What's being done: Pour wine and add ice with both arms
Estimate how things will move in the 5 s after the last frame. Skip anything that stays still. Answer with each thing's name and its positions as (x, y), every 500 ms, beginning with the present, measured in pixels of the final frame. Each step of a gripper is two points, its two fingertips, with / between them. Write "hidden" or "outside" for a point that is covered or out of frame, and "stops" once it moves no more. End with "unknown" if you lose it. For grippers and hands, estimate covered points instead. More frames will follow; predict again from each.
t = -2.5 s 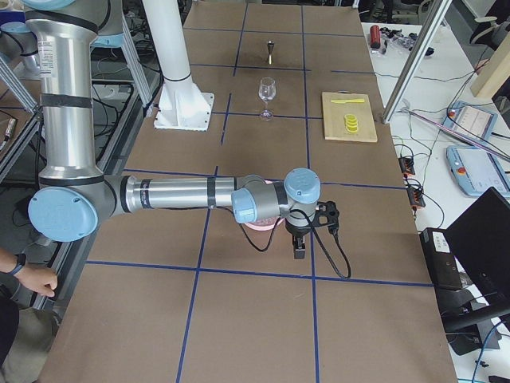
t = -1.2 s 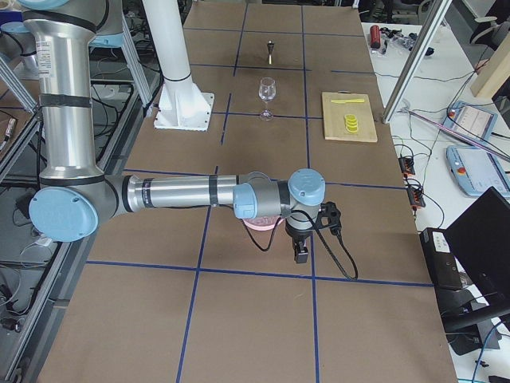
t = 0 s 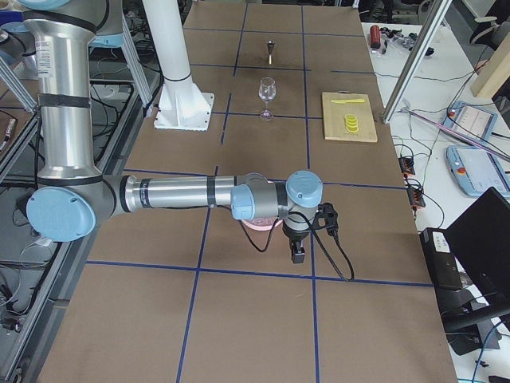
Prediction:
robot's left gripper: outside (289, 5)/(283, 12) (279, 20)/(273, 26) (270, 21)/(264, 27) (265, 28)/(257, 34) (258, 41)/(252, 47) (260, 47)/(256, 53) (263, 49)/(260, 55) (265, 50)/(262, 57) stops
robot's right gripper: (289, 230)/(294, 257) (289, 226)/(293, 253) (289, 225)/(294, 252) (290, 225)/(296, 251) (290, 223)/(296, 250) (289, 223)/(295, 250) (290, 222)/(296, 249) (290, 222)/(296, 248) stops

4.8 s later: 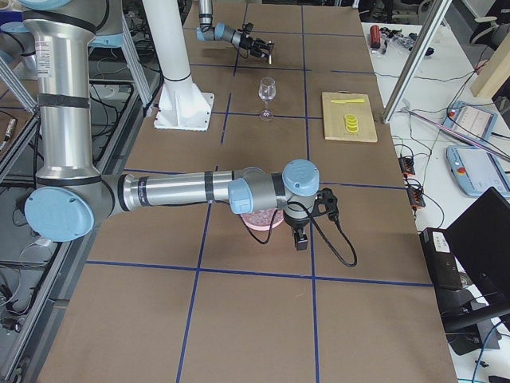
steel jigger: (270, 52) (270, 52) (270, 52) (271, 51) (272, 50) (273, 50) (273, 52) (273, 55) (272, 59) (269, 64) (267, 67)
robot's left gripper: (267, 52)/(264, 59) (268, 51)/(265, 58) (268, 52)/(266, 58) (269, 53)/(268, 57) (269, 55)/(269, 57) (271, 52)/(270, 54) (273, 56)/(271, 58) (273, 56)/(272, 58) (272, 61)/(270, 63) (270, 68)/(268, 71) (269, 72)/(267, 75)

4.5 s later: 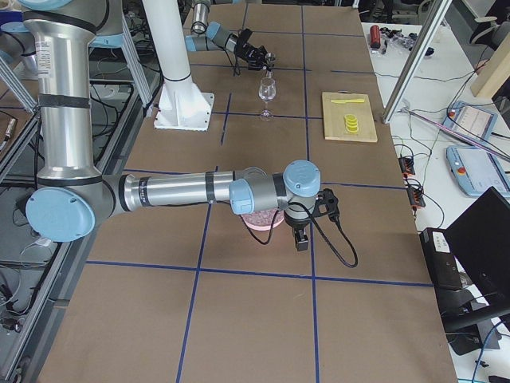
steel jigger: (269, 65) (267, 68) (268, 68) (268, 68) (269, 68) (272, 68) (273, 67) (274, 66) (275, 64) (274, 59) (273, 50)
robot's left gripper: (270, 68)/(268, 71) (269, 72)/(267, 76) (268, 74)/(266, 78) (269, 75)/(267, 79) (273, 73)/(271, 77) (274, 71)/(272, 74) (274, 71)/(272, 74) (275, 70)/(273, 72) (276, 68)/(274, 71) (276, 63)/(274, 67) (273, 56)/(270, 60)

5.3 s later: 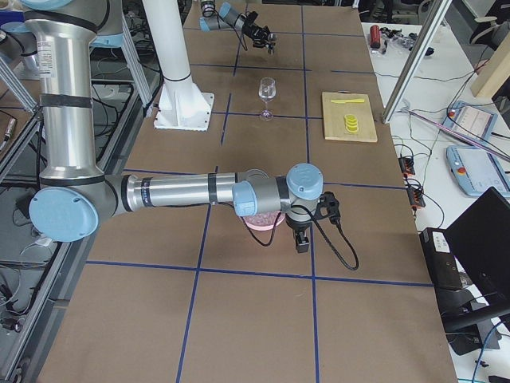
robot's left gripper: (271, 49)/(269, 52) (270, 43)/(268, 45) (268, 44)/(267, 46) (270, 45)/(269, 46) (271, 48)/(270, 50) (269, 50)/(268, 52) (268, 51)/(267, 53) (267, 52)/(266, 54) (267, 52)/(266, 54) (267, 50)/(263, 56) (264, 52)/(260, 58)

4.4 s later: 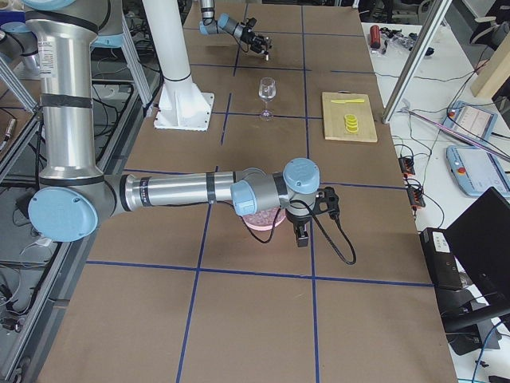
clear ice cube: (253, 214) (253, 214) (253, 214) (253, 214) (253, 214) (253, 214) (253, 214) (253, 214) (253, 209) (255, 201) (270, 160)
robot's left gripper: (267, 50)/(264, 56) (265, 52)/(261, 58) (261, 49)/(256, 55) (257, 46)/(252, 52) (259, 35)/(253, 41) (272, 23)/(267, 30) (282, 15)/(277, 21) stops
robot's right gripper: (294, 215)/(299, 241) (294, 215)/(299, 241) (294, 213)/(300, 239) (294, 212)/(300, 237) (292, 196)/(295, 221) (280, 178)/(280, 201) (268, 187)/(262, 208) (265, 198)/(255, 215) (262, 205)/(256, 215) (260, 200)/(258, 204) (273, 158)/(271, 162)

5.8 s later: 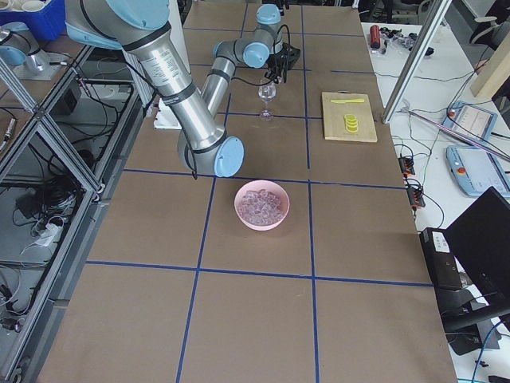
clear ice cube: (273, 81) (271, 75) (269, 77) (267, 81) (267, 90) hidden hidden (267, 94) stops
robot's left gripper: (283, 12)/(278, 18) (283, 12)/(279, 18) (283, 12)/(279, 18) (283, 11)/(279, 17) (283, 12)/(279, 17) (284, 12)/(279, 17) (285, 9)/(281, 15) outside outside outside outside
robot's right gripper: (277, 84)/(275, 88) (275, 73)/(273, 76) (269, 76)/(266, 79) (267, 76)/(264, 80) (273, 73)/(265, 85) (293, 108)/(283, 124) (302, 174)/(299, 197) (302, 219)/(304, 245) (304, 223)/(307, 249) stops

